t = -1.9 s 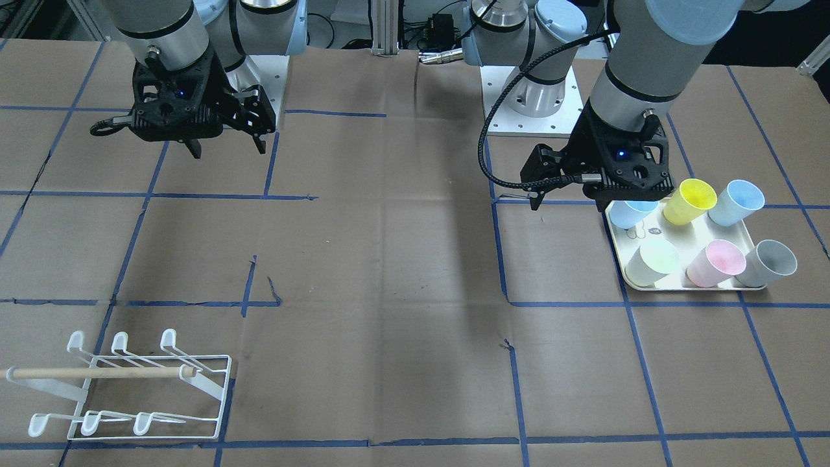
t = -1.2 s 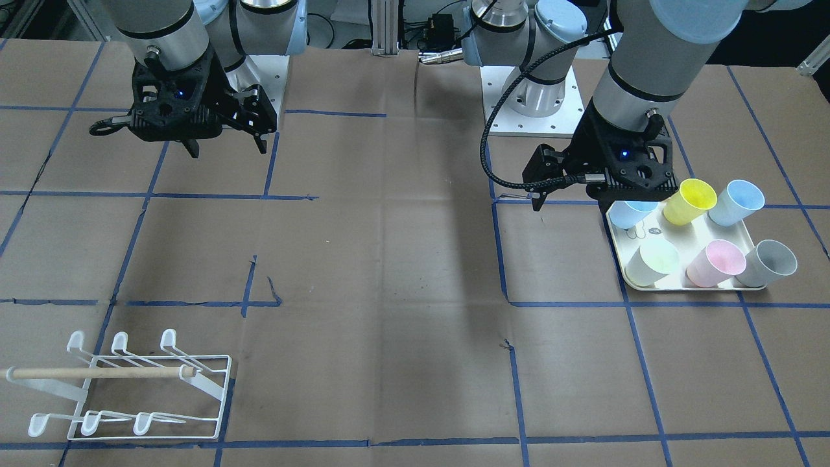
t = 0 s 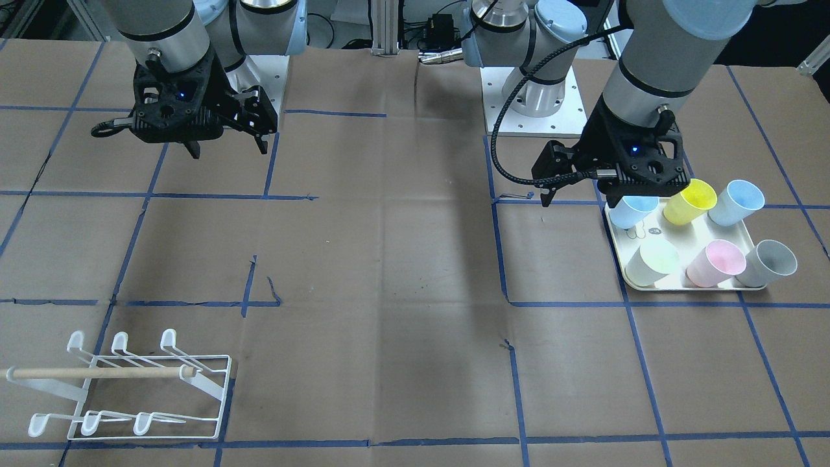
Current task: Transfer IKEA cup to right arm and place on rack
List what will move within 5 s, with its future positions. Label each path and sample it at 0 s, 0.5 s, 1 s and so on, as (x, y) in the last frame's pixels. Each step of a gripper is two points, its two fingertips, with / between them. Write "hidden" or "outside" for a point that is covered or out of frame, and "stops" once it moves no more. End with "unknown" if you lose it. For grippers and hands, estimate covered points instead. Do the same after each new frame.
white cup: (652, 262) (652, 262) (652, 262) (652, 262) (652, 262) (652, 262) (652, 262) (655, 262) (672, 264) (688, 272) (701, 326)
robot's left gripper: (609, 203)/(549, 202) (676, 200)/(618, 199) (715, 192)/(663, 192) (698, 225)/(650, 226) (673, 250)/(629, 251) (665, 255)/(621, 255) (663, 255)/(625, 255) (647, 257)/(638, 257) (655, 256)/(654, 256) (700, 262)/(699, 262) (713, 295)/(712, 294)

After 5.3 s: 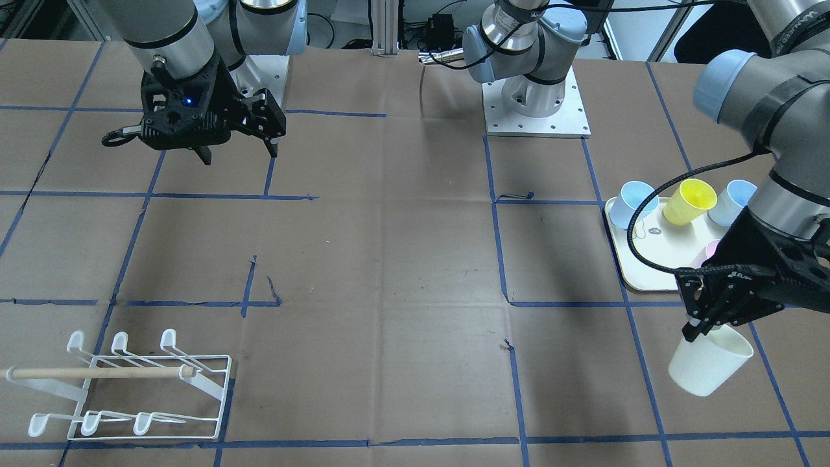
white cup: (709, 361) (652, 390) (583, 394) (506, 376) (482, 364) (457, 353) (434, 342) (429, 334) (421, 328) (412, 323) (410, 322)
robot's left gripper: (693, 333)/(692, 333) (644, 381)/(643, 380) (562, 360)/(560, 359) (484, 344)/(483, 343) (436, 334)/(435, 333) (422, 322)/(421, 321) (425, 313)/(424, 312) (420, 303)/(418, 302) (415, 301)/(414, 300) (402, 294)/(401, 293) (401, 294)/(400, 293)
robot's right gripper: (273, 153)/(213, 160) (271, 160)/(211, 165) (292, 180)/(231, 188) (322, 202)/(267, 219) (329, 220)/(293, 236) (332, 248)/(317, 258) (345, 283)/(336, 283) (350, 300)/(342, 298) (356, 314)/(354, 312) (375, 340)/(375, 332) (379, 344)/(378, 335)

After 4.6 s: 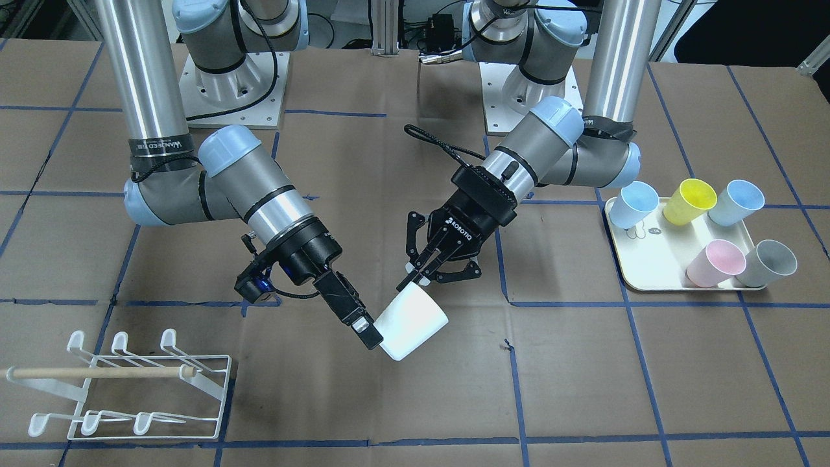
white cup: (410, 322) (410, 322) (410, 322) (410, 322) (410, 322) (410, 320) (410, 319) (389, 321) (345, 326) (301, 331) (233, 345)
robot's left gripper: (401, 294)/(400, 293) (401, 294)/(400, 293) (401, 294)/(400, 293) (401, 294)/(400, 293) (401, 294)/(400, 293) (401, 293)/(400, 292) (412, 301)/(391, 282) (455, 296)/(408, 256) (534, 274)/(486, 240) (592, 304)/(543, 285) (624, 322)/(575, 318)
robot's right gripper: (376, 342)/(376, 333) (381, 343)/(380, 335) (395, 343)/(391, 334) (406, 342)/(401, 334) (411, 341)/(405, 333) (412, 341)/(407, 335) (412, 340)/(407, 335) (412, 341)/(407, 336) (387, 351)/(385, 345) (315, 353)/(316, 353) (211, 370)/(194, 375)

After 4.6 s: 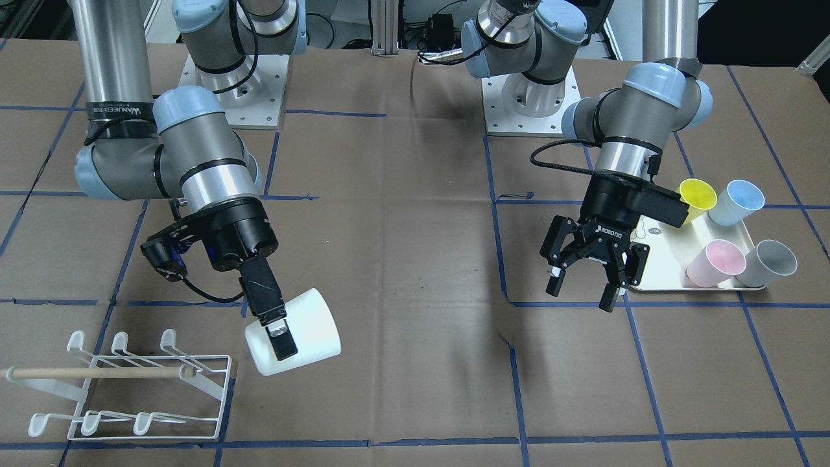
white cup: (293, 332) (221, 348) (148, 364) (102, 382) (107, 404) (114, 417) (123, 421) (133, 426) (134, 427) (146, 429) (152, 429)
robot's left gripper: (600, 309)/(551, 293) (629, 321)/(579, 320) (640, 281)/(587, 292) (627, 193)/(568, 204) (604, 173)/(545, 181) (600, 179)/(543, 183) (629, 168)/(577, 169) (651, 155)/(602, 153) (668, 173)/(620, 165) (654, 204)/(609, 196) (647, 208)/(606, 203)
robot's right gripper: (296, 355)/(296, 357) (196, 373)/(174, 377) (123, 378)/(78, 382) (108, 399)/(55, 399) (119, 426)/(68, 424) (121, 442)/(71, 440) (134, 445)/(85, 444) (147, 446)/(100, 445) (156, 442)/(97, 441) (155, 439)/(89, 439) (149, 418)/(73, 422)

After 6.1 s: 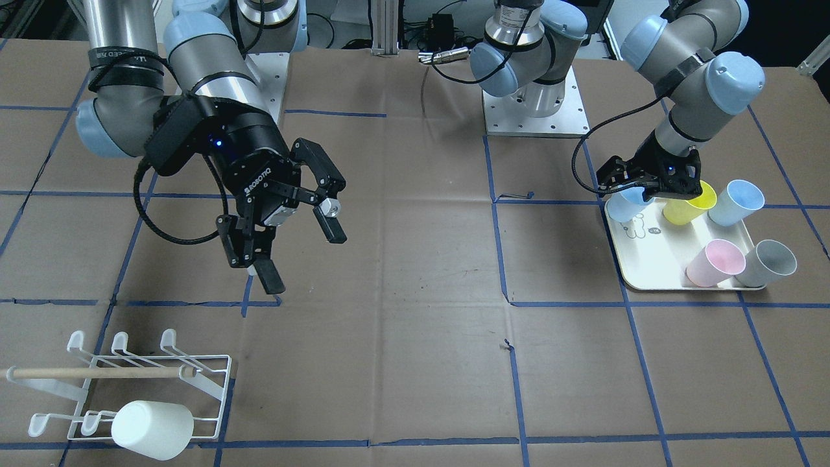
light blue cup: (629, 202) (628, 202) (628, 202) (632, 201) (646, 196) (665, 193) (697, 199) (694, 283) (624, 341) (557, 364) (505, 346)
robot's left gripper: (641, 198)/(601, 194) (629, 192)/(590, 187) (620, 193)/(594, 190) (610, 193)/(608, 193) (630, 187)/(629, 187) (656, 177)/(655, 177) (697, 188)/(696, 188) (688, 262)/(686, 262) (609, 305)/(607, 305) (551, 351)/(549, 349) (467, 334)/(465, 333)
robot's right gripper: (332, 244)/(276, 291) (363, 242)/(342, 279) (382, 274)/(371, 296) (382, 278)/(374, 299) (383, 277)/(374, 298) (383, 277)/(374, 298) (383, 283)/(374, 302) (384, 287)/(375, 304) (395, 278)/(384, 292) (385, 263)/(375, 274) (382, 262)/(373, 273)

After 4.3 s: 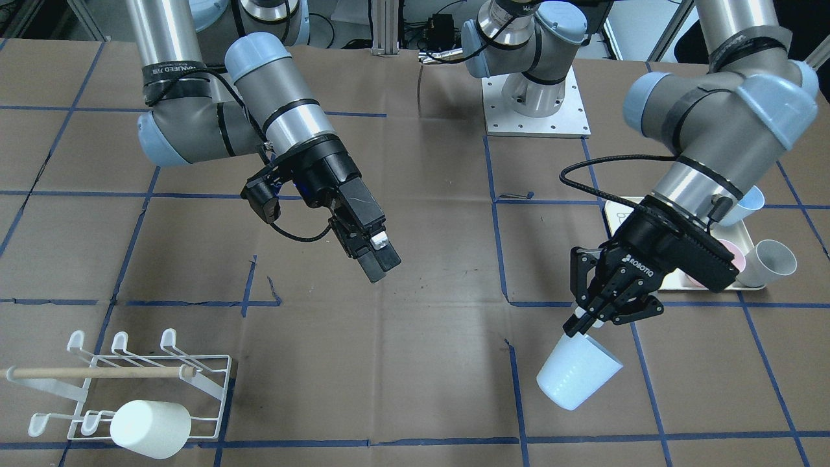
light blue cup: (578, 371) (526, 353) (474, 335) (424, 318) (415, 311) (411, 309) (409, 309) (405, 307) (403, 306) (403, 306) (408, 300)
robot's left gripper: (573, 333)/(571, 332) (504, 351)/(503, 349) (437, 307)/(436, 306) (423, 281)/(422, 279) (414, 275)/(412, 273) (412, 274)/(410, 272) (411, 274)/(410, 272) (406, 272)/(405, 271) (404, 271)/(403, 270) (404, 271)/(403, 270) (410, 276)/(396, 258)
robot's right gripper: (392, 268)/(380, 279) (382, 262)/(373, 273) (380, 263)/(371, 274) (373, 270)/(364, 278) (371, 284)/(363, 290) (379, 296)/(370, 299) (397, 313)/(385, 314) (405, 319)/(392, 318) (405, 328)/(391, 326) (405, 333)/(395, 330) (417, 324)/(406, 322)

